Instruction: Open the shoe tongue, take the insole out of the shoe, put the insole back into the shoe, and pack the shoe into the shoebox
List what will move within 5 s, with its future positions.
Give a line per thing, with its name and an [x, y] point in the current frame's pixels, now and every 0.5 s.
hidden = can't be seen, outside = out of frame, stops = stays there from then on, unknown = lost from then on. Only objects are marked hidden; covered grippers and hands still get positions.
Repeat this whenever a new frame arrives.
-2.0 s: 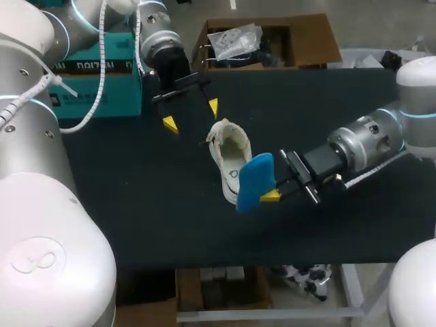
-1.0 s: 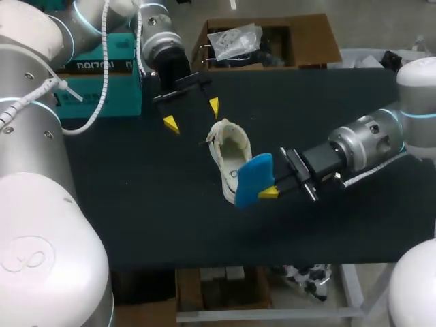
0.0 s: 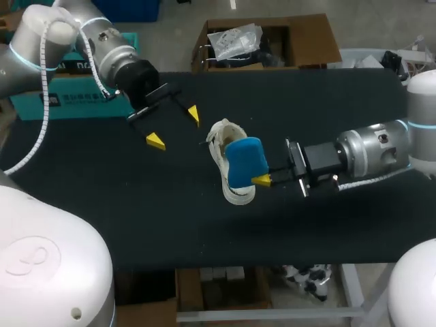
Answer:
blue and white insole: [245, 166] [234, 166] [232, 166] [231, 164] [230, 163] [230, 162] [231, 162] [232, 162] [234, 165] [240, 166] [239, 165]
robot's left gripper: [178, 128] [199, 159] [201, 164] [209, 169] [212, 166] [214, 161] [218, 160] [223, 160] [225, 162] [233, 160] [231, 156]
robot's right gripper: [257, 179] [245, 176] [242, 177] [240, 170] [238, 171] [239, 171] [241, 168] [242, 167] [244, 166] [246, 170] [250, 170]

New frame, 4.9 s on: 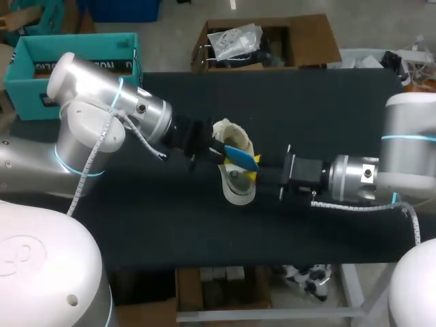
robot's right gripper: [249, 170] [249, 167] [247, 166] [247, 166] [245, 166] stops

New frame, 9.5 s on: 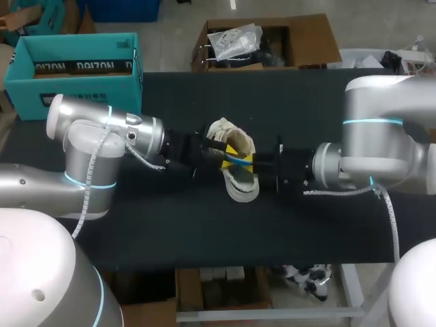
robot's left gripper: [231, 155] [232, 156] [232, 157] [223, 145] [205, 136] [196, 136] [180, 135] [165, 134] [163, 136] [165, 134] [185, 132]
robot's right gripper: [248, 165] [249, 163] [247, 166] [252, 171] [249, 183] [246, 170] [241, 171] [243, 183] [239, 178] [254, 168] [272, 163]

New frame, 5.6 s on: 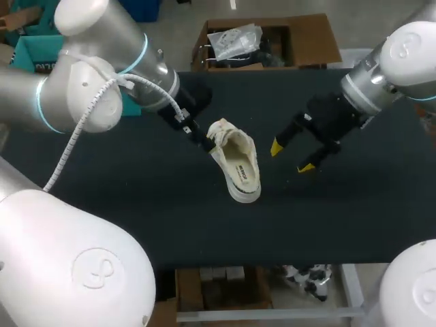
white and black sneaker: [234, 160] [234, 160] [234, 160] [234, 160] [233, 159] [223, 146] [214, 121] [169, 76] [106, 30] [85, 41] [68, 49]
blue and white insole: [236, 163] [236, 163] [236, 163] [235, 163] [234, 162] [223, 149] [211, 125] [165, 80] [102, 33] [81, 44] [65, 52]
robot's left gripper: [201, 134] [214, 152] [217, 157] [224, 159] [221, 157] [217, 132] [206, 103] [165, 50] [104, 4] [60, 7] [58, 27]
robot's right gripper: [291, 160] [318, 156] [330, 156] [335, 162] [337, 163] [341, 159] [355, 151] [355, 154] [349, 153] [327, 138] [325, 136]

